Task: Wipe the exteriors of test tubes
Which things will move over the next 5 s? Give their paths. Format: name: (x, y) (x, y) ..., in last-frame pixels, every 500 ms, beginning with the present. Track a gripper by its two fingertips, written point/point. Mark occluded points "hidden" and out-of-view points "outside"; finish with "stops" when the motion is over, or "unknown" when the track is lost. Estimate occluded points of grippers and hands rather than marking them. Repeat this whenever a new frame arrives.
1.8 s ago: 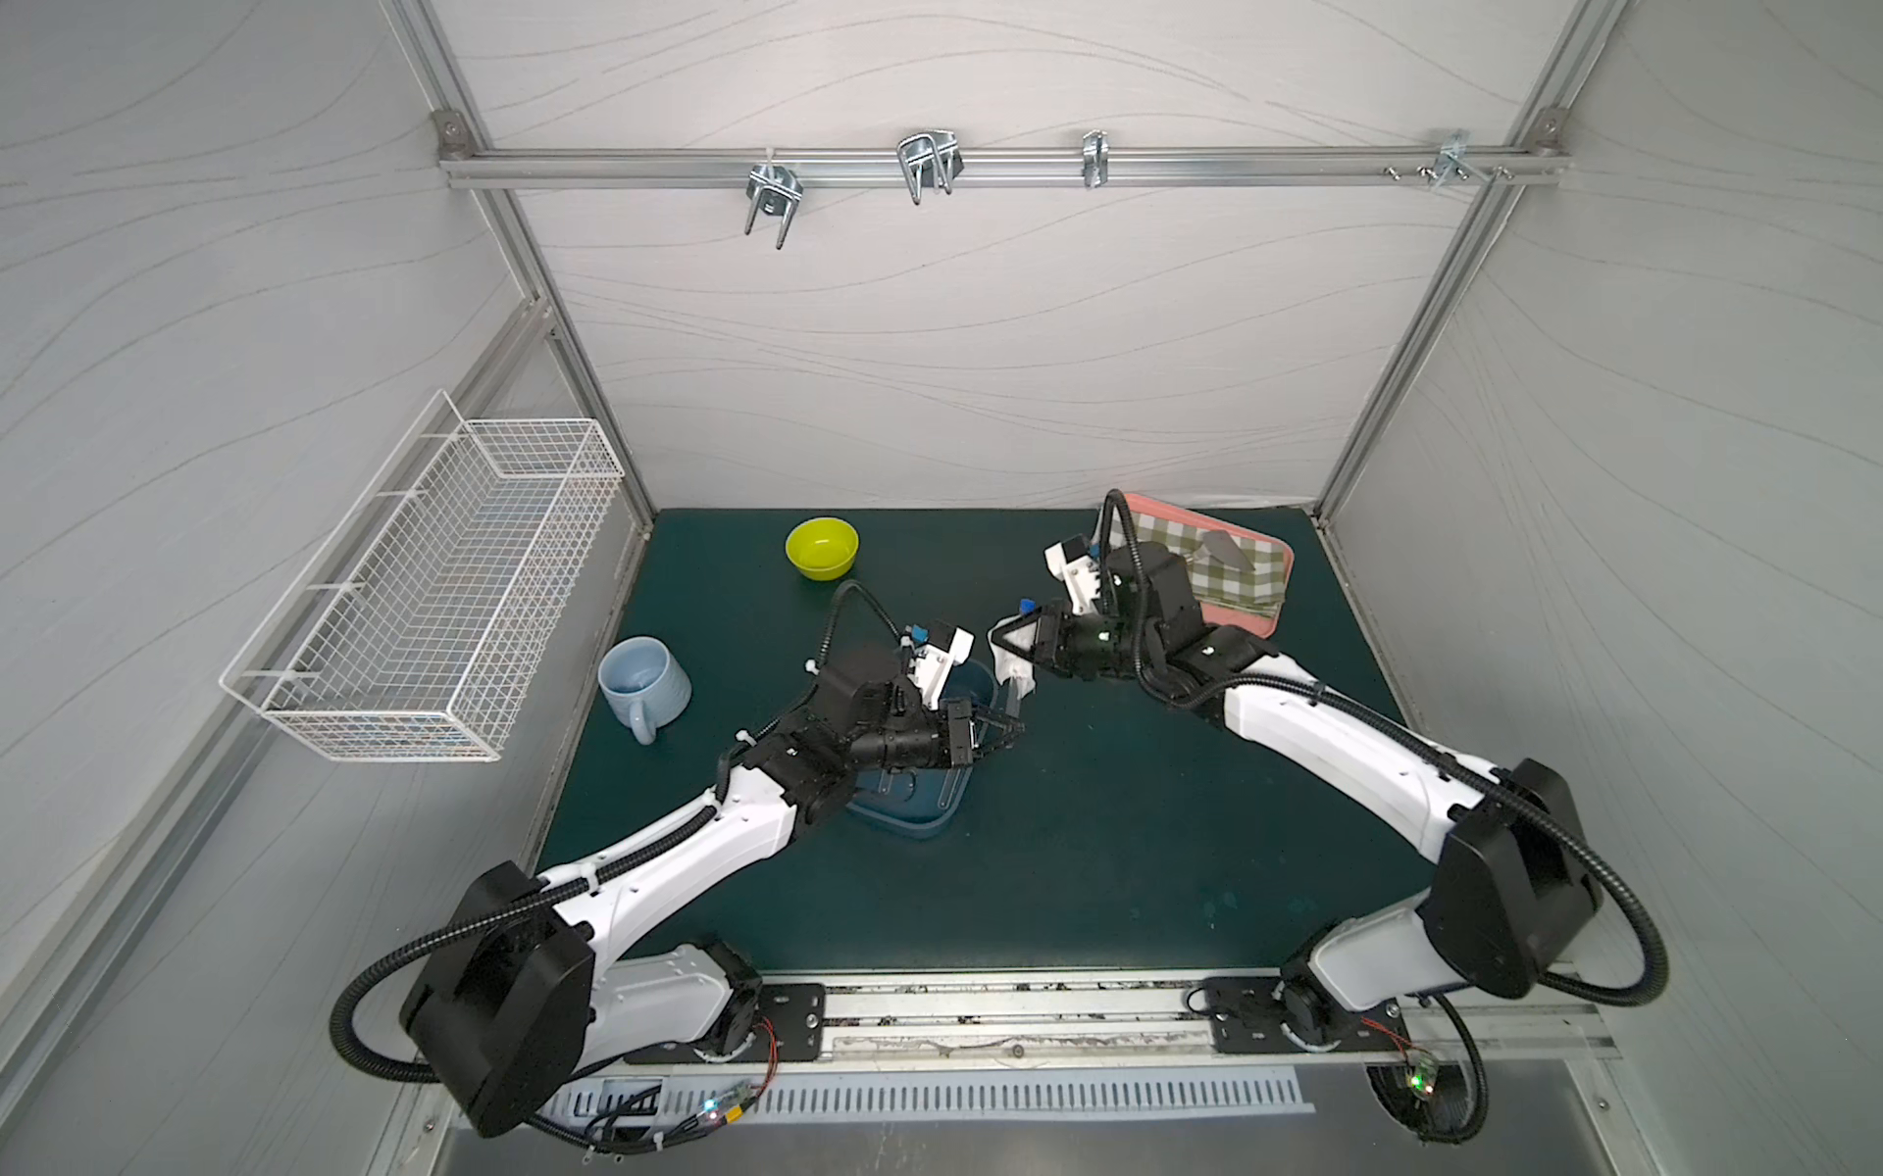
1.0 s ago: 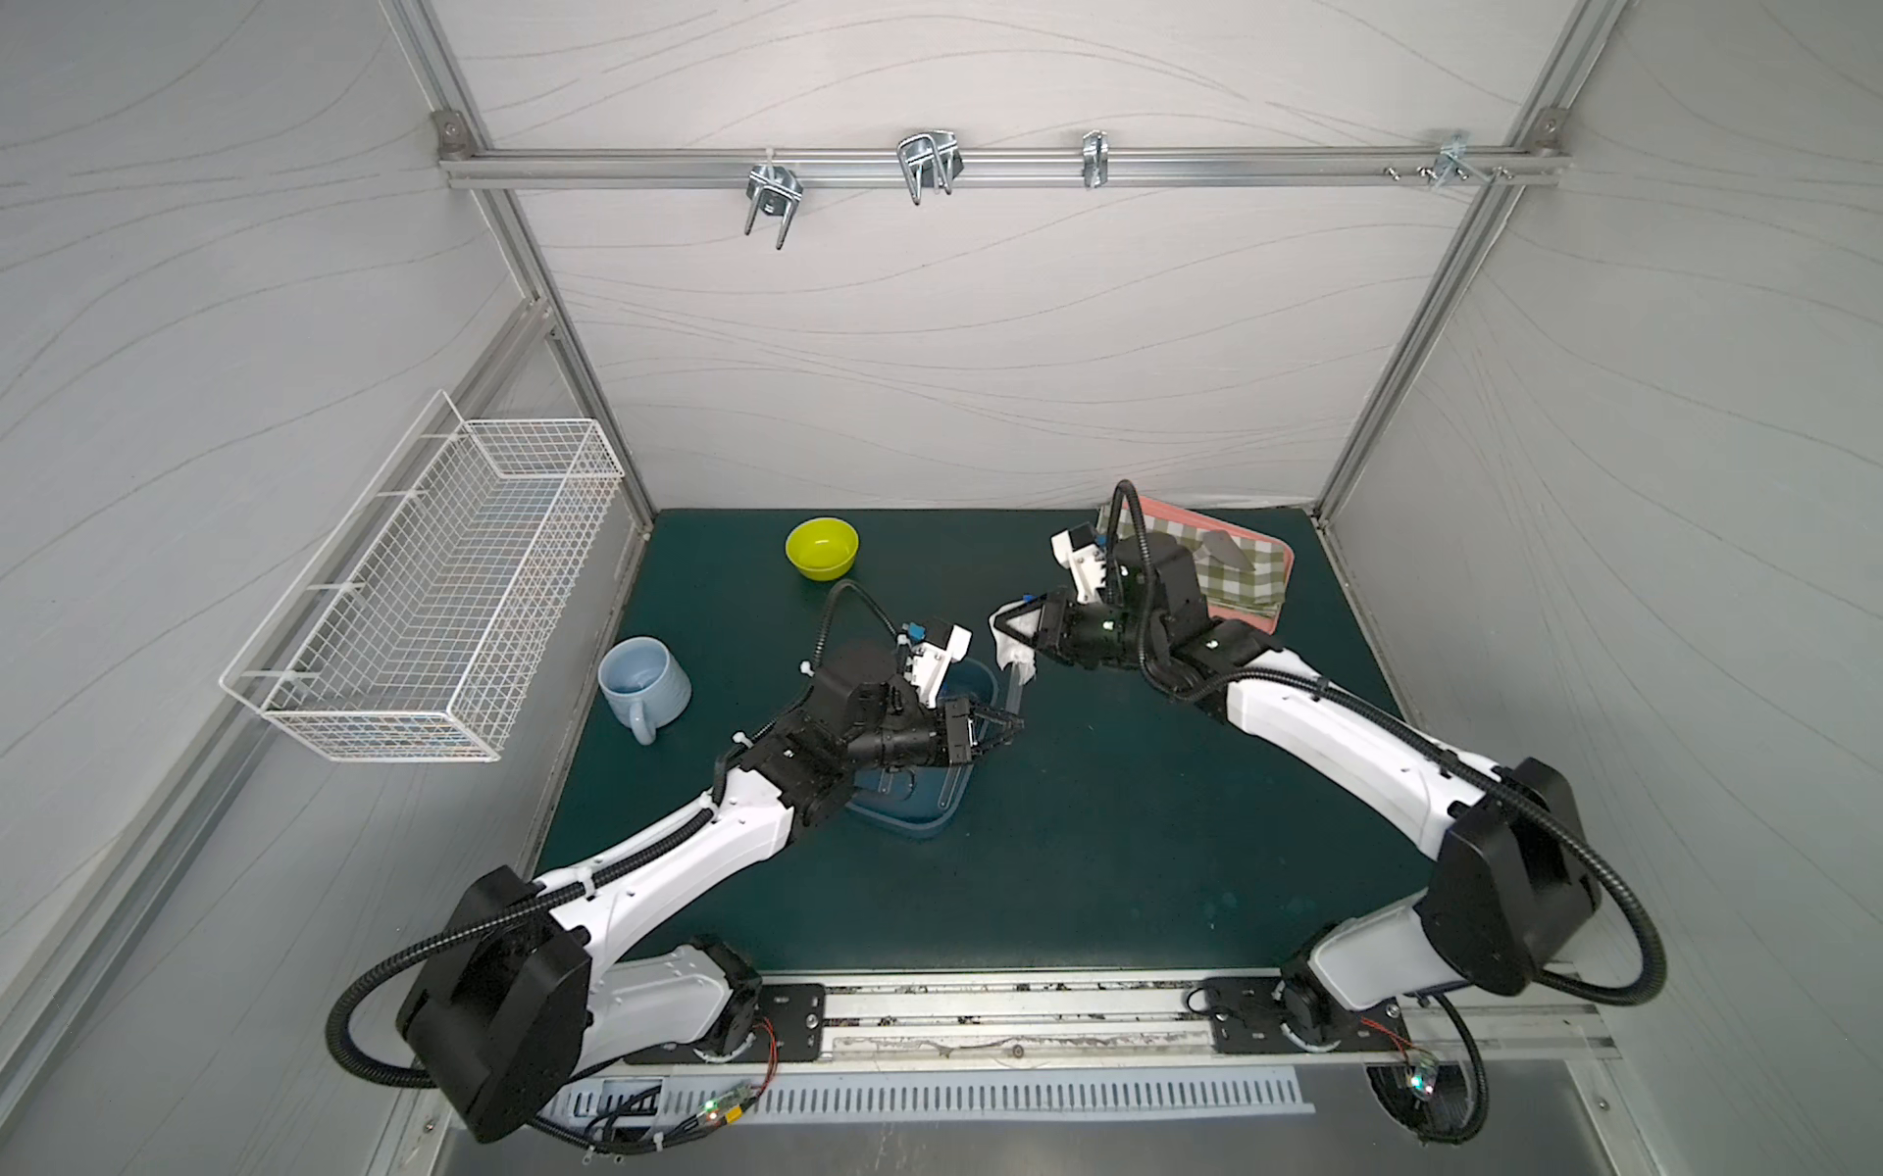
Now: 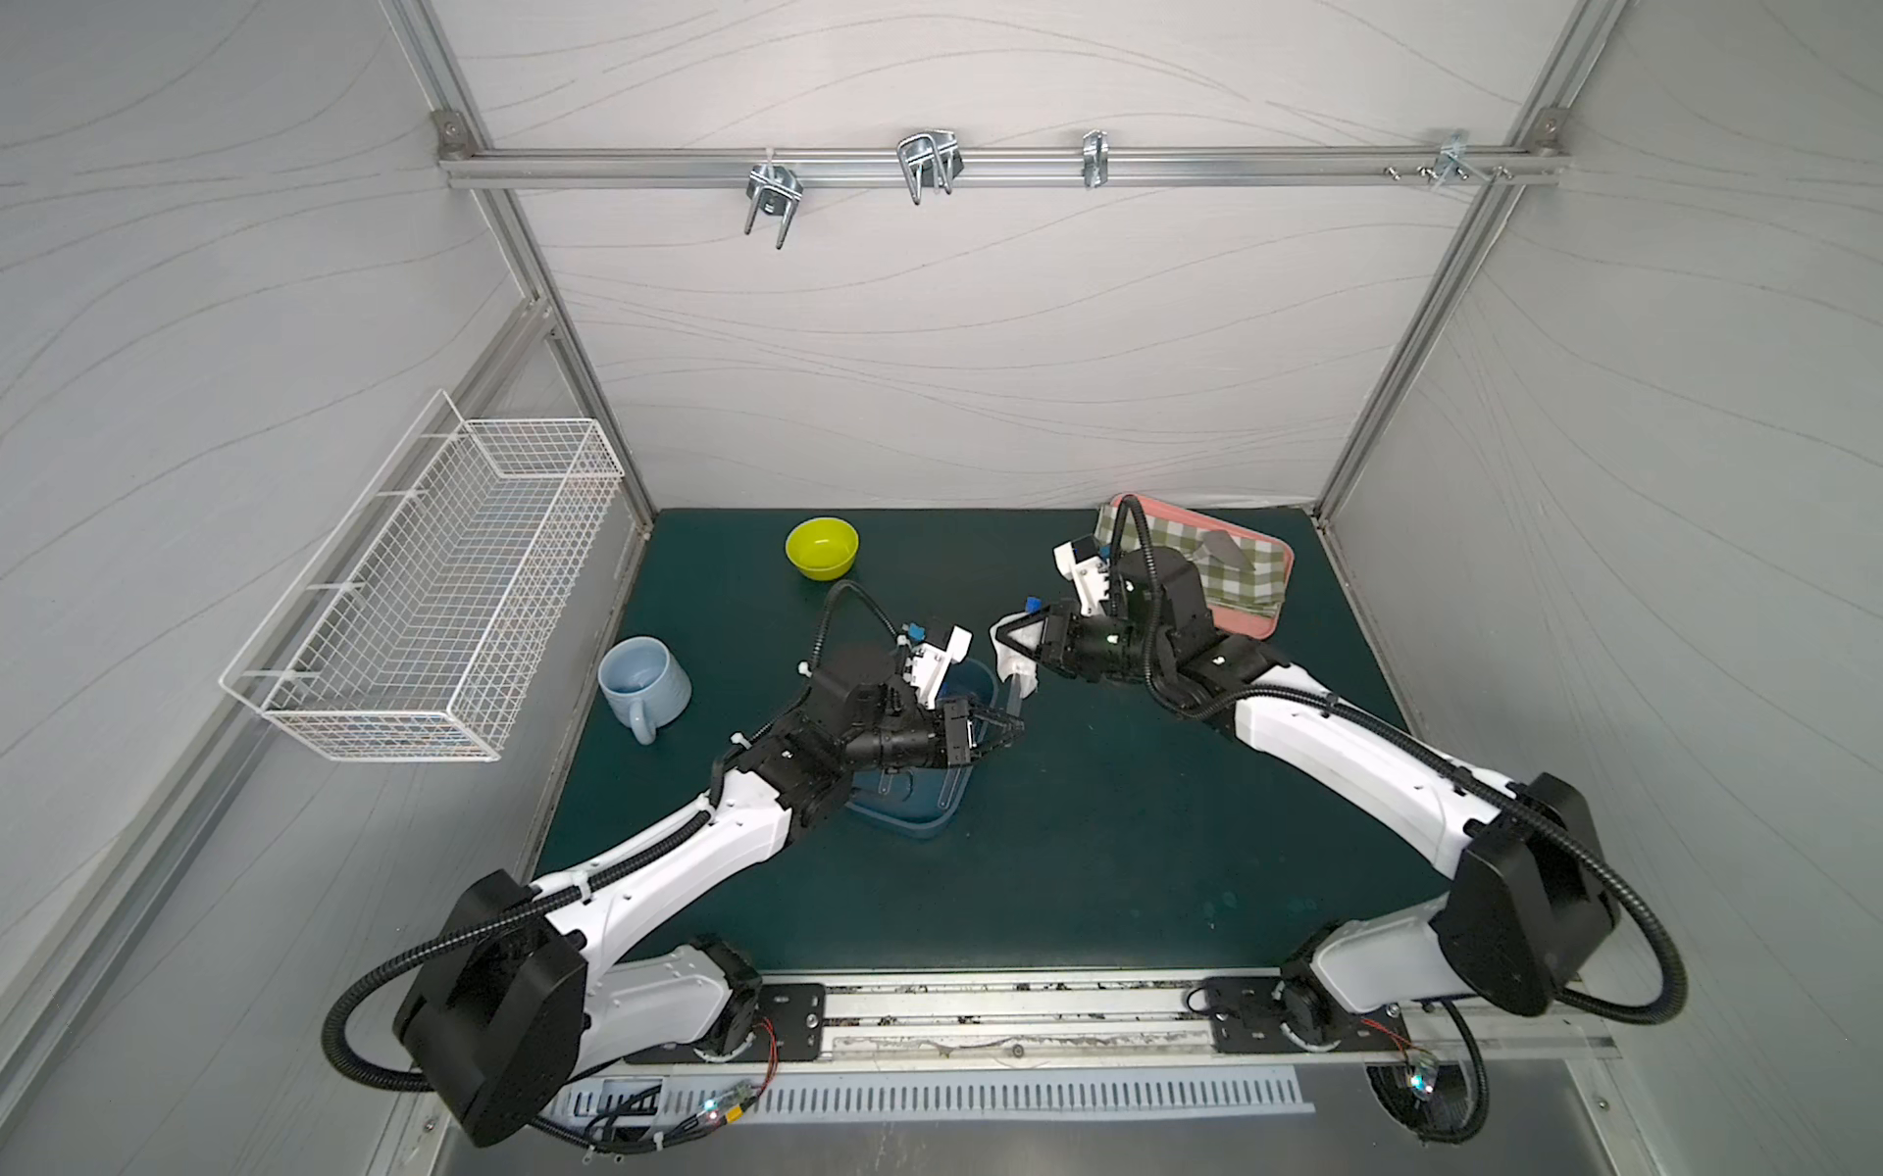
blue-capped test tube: (1021, 667) (1021, 669) (1022, 673) (1022, 680) (1028, 713) (1022, 736) (1018, 746) (1012, 741) (1007, 740) (997, 719) (992, 707)
white wiping cloth: (1015, 656) (1017, 650) (1015, 669) (1012, 691) (1019, 725) (1013, 742) (1009, 751) (1003, 735) (999, 751) (990, 740) (981, 719)
left gripper: (1018, 717)/(1015, 732) (1018, 717)/(1015, 732) (1019, 723)/(1017, 738) (996, 701)/(995, 719) (963, 663)/(963, 681) (1008, 666)/(1008, 689) (1015, 672)/(1015, 688) (1009, 669)/(1009, 684) (1003, 669)/(1003, 684) (986, 648)/(989, 663) (980, 637)/(983, 652)
right gripper: (997, 626)/(1003, 641) (999, 621)/(1003, 634) (997, 641)/(1000, 654) (991, 668)/(994, 681) (993, 704)/(996, 716) (987, 727)/(990, 739) (983, 737)/(986, 749) (975, 714)/(978, 726) (970, 733)/(973, 745) (963, 722)/(966, 734) (955, 701)/(958, 713)

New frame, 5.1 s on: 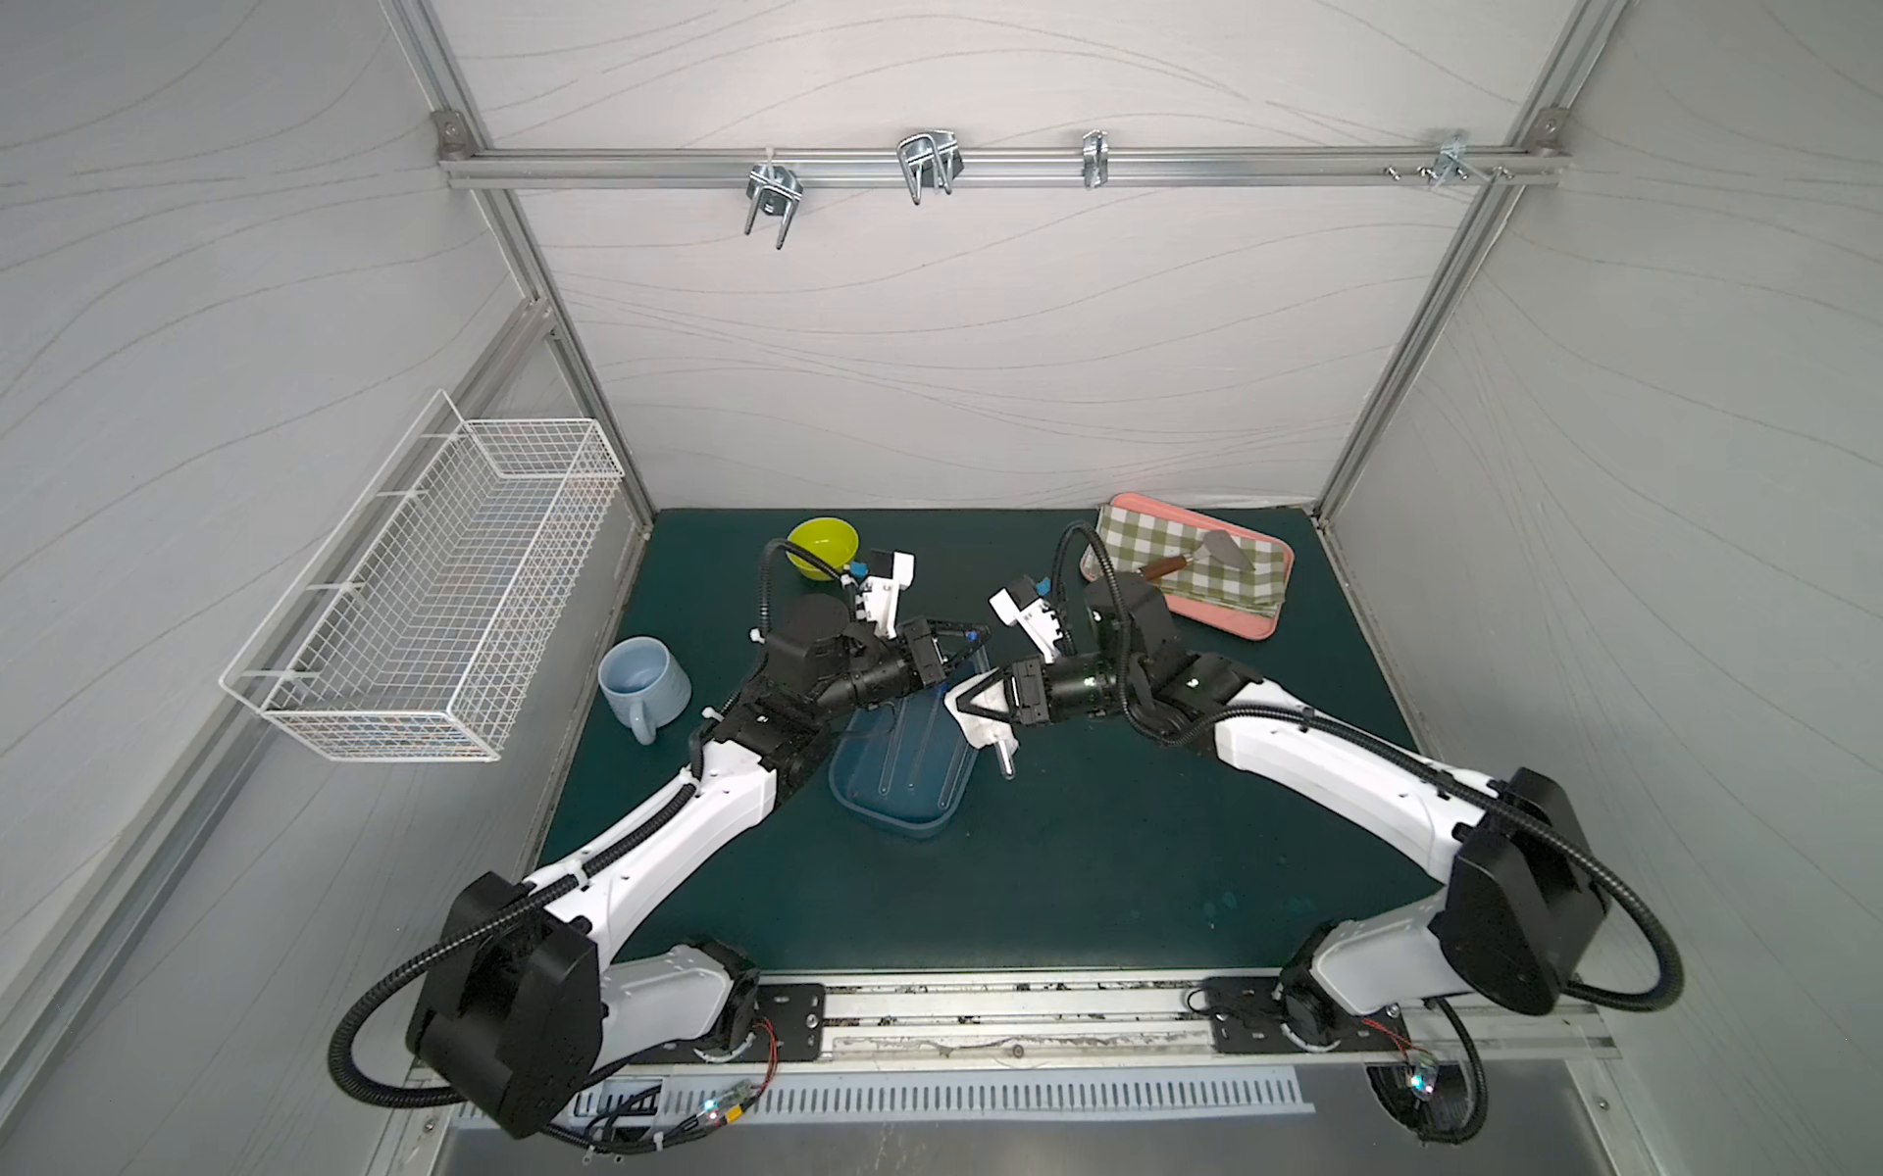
white wiping cloth: (980, 714) (980, 697) (980, 728) (972, 707) (968, 679) (983, 684) (983, 698) (981, 714) (978, 706) (992, 733) (1023, 818)
right gripper: (953, 697)/(956, 709) (950, 676)/(953, 688) (952, 709)/(955, 721) (945, 688)/(948, 699) (941, 659)/(945, 670) (954, 666)/(959, 678) (954, 680)/(959, 692) (951, 696)/(955, 708) (950, 690)/(953, 702) (965, 718)/(968, 730) (997, 801)/(1000, 813)

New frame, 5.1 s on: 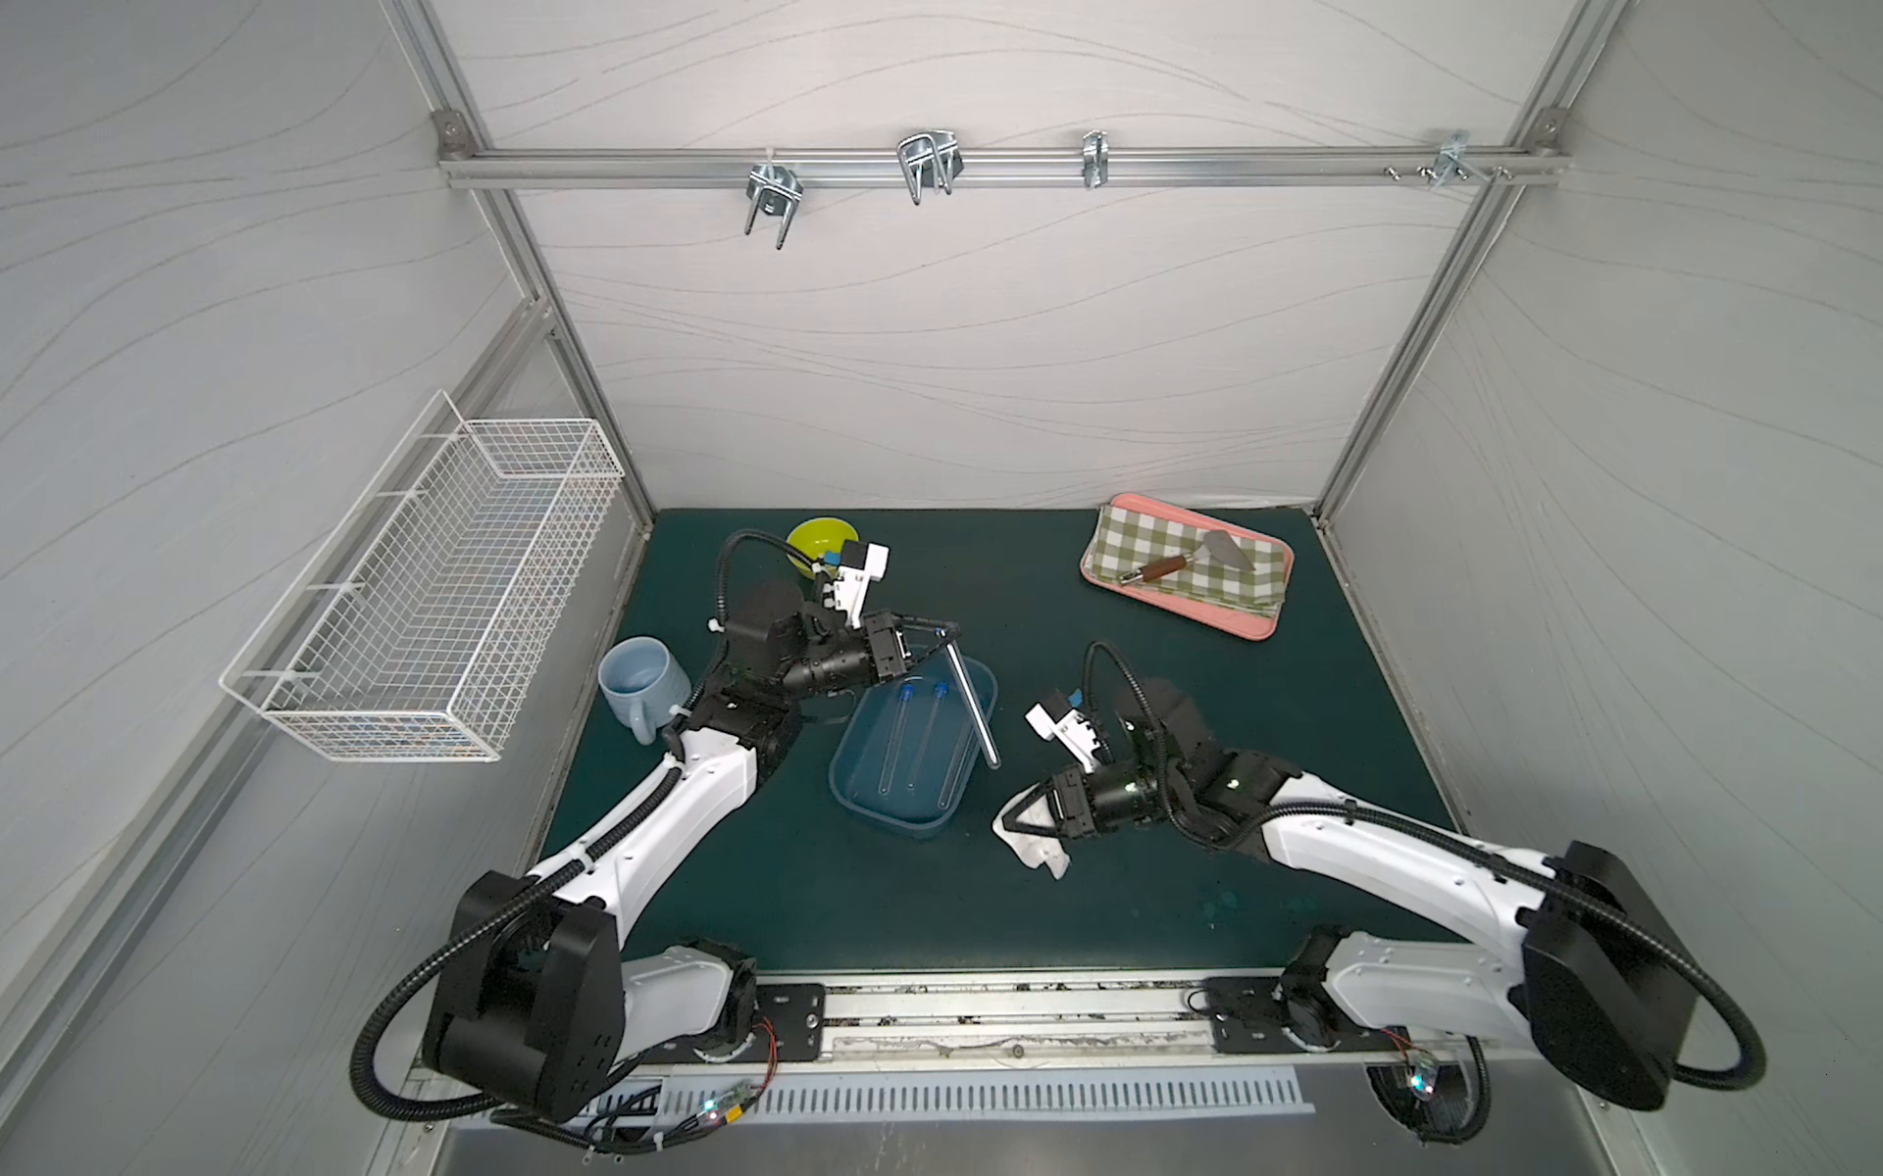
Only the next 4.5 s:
blue-capped test tube: (971, 700) (959, 700) (947, 709) (943, 722) (939, 735) stops
white wiping cloth: (1030, 835) (1071, 814) (1080, 808) (1074, 803) (1069, 798) (1088, 785) (1120, 765) stops
left gripper: (950, 626)/(953, 641) (941, 626)/(945, 641) (936, 641)/(936, 656) (941, 660)/(938, 673) (946, 678)/(941, 690) (931, 675)/(922, 698) (898, 654)/(894, 694) (843, 669)/(837, 716) (809, 694)/(802, 740) (794, 709)/(791, 753)
right gripper: (1003, 817)/(1006, 829) (1050, 791)/(1053, 803) (1062, 788)/(1068, 800) (1058, 783)/(1064, 794) (1054, 777)/(1060, 789) (1054, 750)/(1057, 772) (1056, 706)/(1054, 746) (1070, 706)/(1072, 751) (1133, 697)/(1138, 741) (1192, 685)/(1195, 723)

